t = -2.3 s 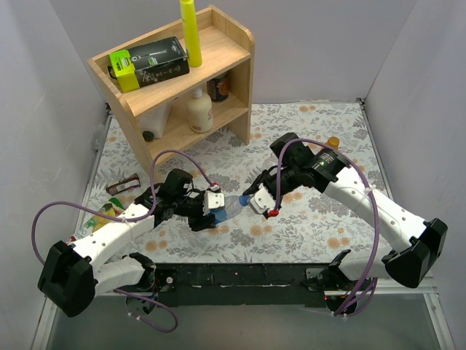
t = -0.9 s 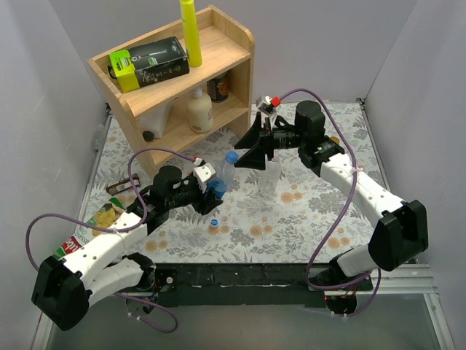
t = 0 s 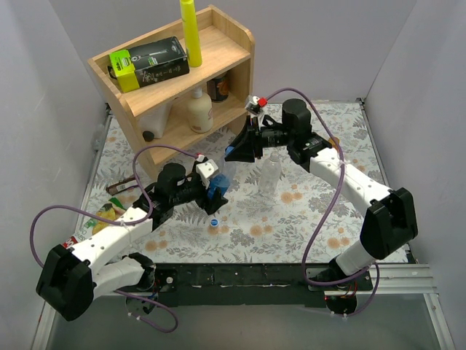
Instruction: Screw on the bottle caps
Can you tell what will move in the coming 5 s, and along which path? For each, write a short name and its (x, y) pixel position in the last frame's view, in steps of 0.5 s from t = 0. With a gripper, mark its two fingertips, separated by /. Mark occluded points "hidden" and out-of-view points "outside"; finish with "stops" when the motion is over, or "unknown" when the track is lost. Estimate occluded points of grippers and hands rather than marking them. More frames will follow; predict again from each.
blue-label water bottle: (222, 175) (247, 134) (291, 132) (300, 142) (302, 150) stops
clear unlabelled bottle: (270, 174) (270, 174) (270, 174) (270, 174) (270, 174) (270, 174) (270, 174) (270, 174) (270, 174) (269, 173) (263, 167)
robot's left gripper: (215, 182)/(228, 200) (197, 191)/(210, 213) (170, 196)/(188, 216) (163, 191)/(186, 205) (167, 202)/(189, 214) (169, 203)/(190, 215) (172, 206)/(191, 219) (185, 171)/(203, 186) (187, 173)/(203, 185) (198, 168)/(212, 181) (222, 178)/(234, 195)
robot's right gripper: (225, 156)/(225, 150) (248, 119)/(249, 111) (295, 106)/(300, 101) (300, 125)/(305, 120) (300, 132)/(304, 127) (298, 134)/(306, 125) (295, 121)/(311, 103) (263, 159)/(270, 140) (266, 163)/(275, 146) (265, 159)/(270, 151) (257, 147)/(260, 140)

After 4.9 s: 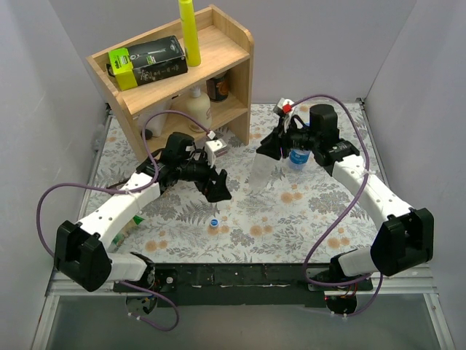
clear unlabelled bottle: (263, 168) (260, 159) (259, 156) (259, 155) (256, 156) (230, 154) (199, 146) (190, 142) stops
robot's left gripper: (220, 180)/(232, 197) (246, 173)/(258, 190) (252, 168)/(263, 182) (253, 168)/(264, 181) (255, 173)/(258, 178) (224, 171)/(228, 179) (200, 159)/(205, 167) (193, 160)/(198, 167) stops
robot's right gripper: (257, 148)/(261, 142) (253, 138)/(256, 132) (252, 133)/(256, 128) (252, 131)/(255, 127) (251, 135)/(258, 125) (259, 133)/(264, 115) (226, 216)/(217, 199) (220, 227)/(212, 216) (216, 229)/(210, 221) stops

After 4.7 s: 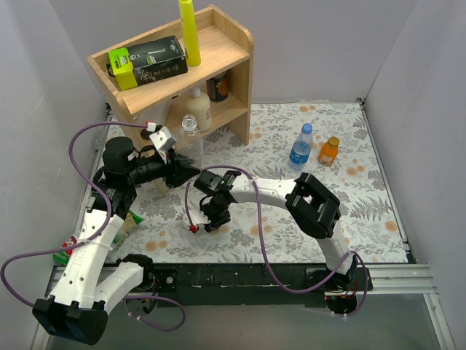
clear unlabelled bottle: (189, 142) (191, 140) (197, 148) (211, 193) (216, 201) (217, 201) (218, 203) (219, 203) (218, 206) (219, 198) (218, 198)
robot's left gripper: (195, 162)/(200, 169) (197, 160)/(202, 167) (199, 161)/(203, 168) (215, 207)/(216, 215) (219, 207)/(221, 215) (218, 211)/(220, 219) (219, 212)/(221, 221) (220, 213)/(221, 222) (219, 214)/(220, 222) stops
robot's right gripper: (217, 227)/(211, 221) (220, 223)/(215, 218) (255, 190)/(253, 182) (235, 186)/(232, 177) (227, 199)/(223, 191) (227, 194)/(223, 185) (229, 196)/(225, 187) (228, 194)/(224, 186) (231, 200)/(226, 192) (227, 194)/(226, 187) (226, 193)/(227, 186)

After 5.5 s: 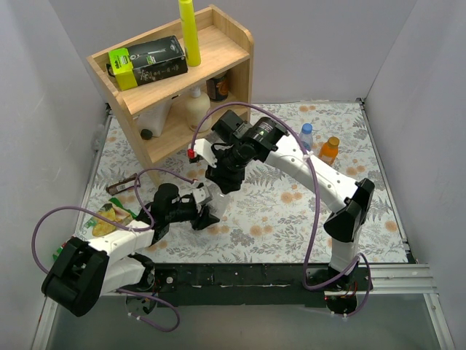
clear unlabelled bottle: (218, 198) (219, 195) (220, 192) stops
robot's left gripper: (217, 212)/(220, 219) (219, 208)/(222, 215) (223, 205)/(225, 213) (224, 204)/(226, 212) (224, 203)/(227, 210) (225, 201)/(228, 208) (225, 202)/(227, 209) stops
robot's right gripper: (224, 192)/(224, 182) (217, 198)/(217, 175) (234, 179)/(234, 151) (224, 185)/(220, 158) (227, 195)/(221, 170) (235, 198)/(230, 172) (238, 183)/(238, 157) (226, 197)/(218, 169) (229, 195)/(222, 167) (239, 198)/(233, 171) (229, 174)/(227, 144)

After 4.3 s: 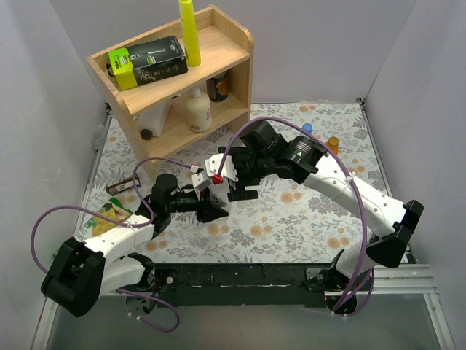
clear unlabelled bottle: (221, 192) (221, 190) (220, 192) (220, 192) (221, 189) (221, 191) (221, 192) (223, 191) (226, 192) (228, 200) (227, 195)
small blue and white cap: hidden hidden hidden hidden (224, 163) hidden hidden hidden (239, 176) (242, 188) hidden
robot's left gripper: (226, 205)/(228, 212) (225, 203)/(228, 210) (225, 205)/(227, 212) (226, 206)/(228, 213) (225, 204)/(228, 211) (226, 205)/(228, 212) (227, 203)/(229, 210) (225, 201)/(228, 208) (215, 207)/(216, 215) (216, 208)/(217, 217) (216, 203)/(218, 212)
robot's right gripper: (233, 195)/(228, 167) (242, 195)/(238, 167) (227, 195)/(220, 166) (234, 197)/(227, 168) (244, 199)/(239, 171) (227, 186)/(223, 157) (231, 192)/(226, 164) (244, 186)/(242, 158) (245, 183)/(240, 159) (249, 195)/(240, 175) (249, 196)/(240, 178)

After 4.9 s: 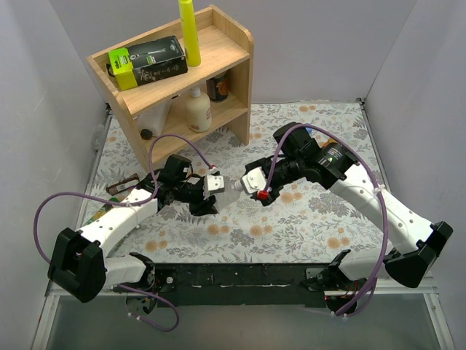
clear unlabelled bottle: (227, 195) (226, 195) (221, 187) (229, 188) (231, 191) (229, 188) (228, 180) (232, 188) (234, 192) stops
robot's left gripper: (217, 203)/(218, 212) (214, 203)/(215, 212) (208, 196)/(212, 203) (216, 198)/(218, 206) (219, 200)/(219, 208) (218, 198)/(219, 206) (214, 183)/(218, 191) (218, 197)/(219, 205) (218, 200)/(219, 208) (220, 199)/(221, 207) (220, 198)/(222, 206)
robot's right gripper: (250, 197)/(241, 179) (239, 189)/(237, 182) (234, 169)/(237, 164) (257, 188)/(251, 170) (252, 186)/(245, 170) (247, 182)/(243, 173) (243, 163)/(247, 155) (257, 187)/(250, 164) (254, 187)/(247, 173) (254, 190)/(248, 178) (249, 180)/(246, 172)

